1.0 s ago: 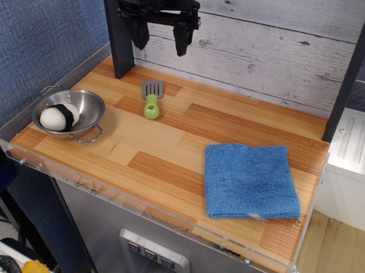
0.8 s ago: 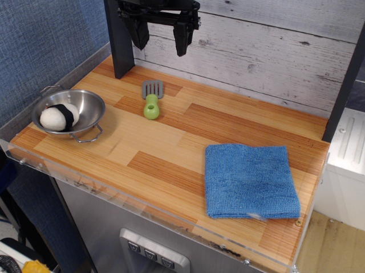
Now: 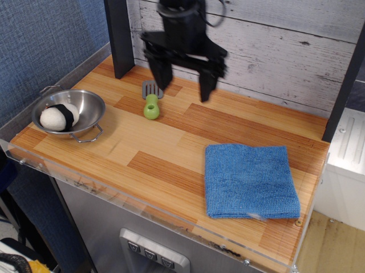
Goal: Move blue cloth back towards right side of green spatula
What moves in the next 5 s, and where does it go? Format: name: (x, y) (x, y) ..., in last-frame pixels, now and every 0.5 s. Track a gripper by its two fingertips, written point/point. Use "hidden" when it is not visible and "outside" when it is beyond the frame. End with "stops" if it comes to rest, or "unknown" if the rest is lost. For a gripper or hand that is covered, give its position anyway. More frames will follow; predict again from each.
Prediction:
blue cloth: (250, 181) (250, 181) (250, 181) (252, 180) (261, 168) (248, 145) (228, 115) (206, 99) (196, 97) (193, 98) (191, 98)
black robot gripper: (163, 90)/(204, 102) (184, 127)/(224, 147) (208, 163)/(245, 192) (219, 178)/(255, 207) (232, 171)/(265, 198) (221, 149)/(255, 170) (205, 121)/(236, 136) (183, 102)/(215, 113) (173, 100)/(205, 110) (170, 72)/(205, 81) (169, 35)/(208, 42)

